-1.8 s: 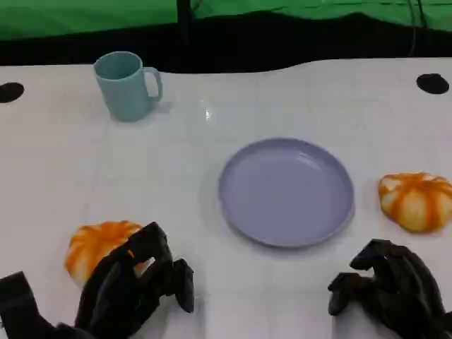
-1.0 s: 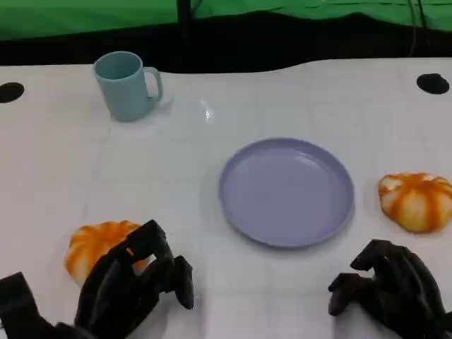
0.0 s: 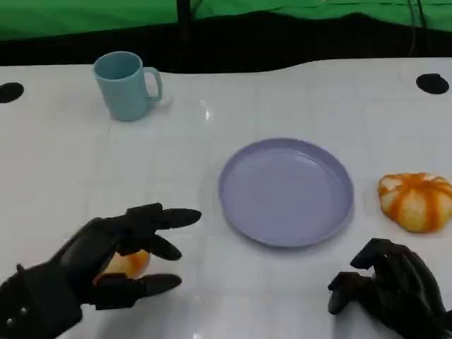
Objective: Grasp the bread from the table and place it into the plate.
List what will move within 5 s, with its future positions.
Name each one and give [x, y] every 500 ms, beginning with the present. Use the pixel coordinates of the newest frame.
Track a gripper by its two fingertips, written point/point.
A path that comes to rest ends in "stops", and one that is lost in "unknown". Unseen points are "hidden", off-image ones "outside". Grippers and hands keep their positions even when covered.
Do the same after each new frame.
orange-striped bread bun: [107, 254] [107, 254] [107, 254] [107, 254] [106, 250] [105, 240] [108, 233] [112, 223] [126, 206] [145, 189] [190, 157]
left gripper: [181, 280]/[201, 214] [155, 288]/[174, 207] [134, 295]/[152, 204] [127, 292]/[145, 216] [115, 282]/[130, 226] [109, 269]/[127, 217] [114, 260]/[128, 212] [122, 248]/[130, 204] [136, 234]/[142, 189] [156, 220]/[161, 173] [198, 194]/[202, 146]

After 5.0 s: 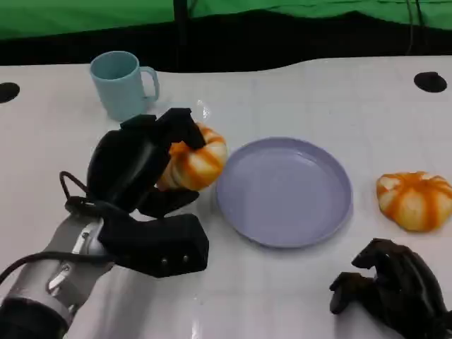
orange-striped bread bun: [190, 157] [239, 151] [256, 163] [273, 176] [275, 187] stops
left gripper: [198, 194]/[202, 146] [242, 189]/[251, 141] [256, 195]/[270, 151] [269, 202]/[289, 162] [268, 205]/[300, 145] [265, 194]/[304, 127] [255, 202]/[289, 141] [242, 215]/[269, 162] [223, 238]/[246, 202] [210, 250]/[228, 227] [199, 277]/[208, 252]
right gripper: [334, 312]/[353, 264] [334, 314]/[352, 266] [331, 317]/[350, 269] [328, 321]/[347, 272] stops

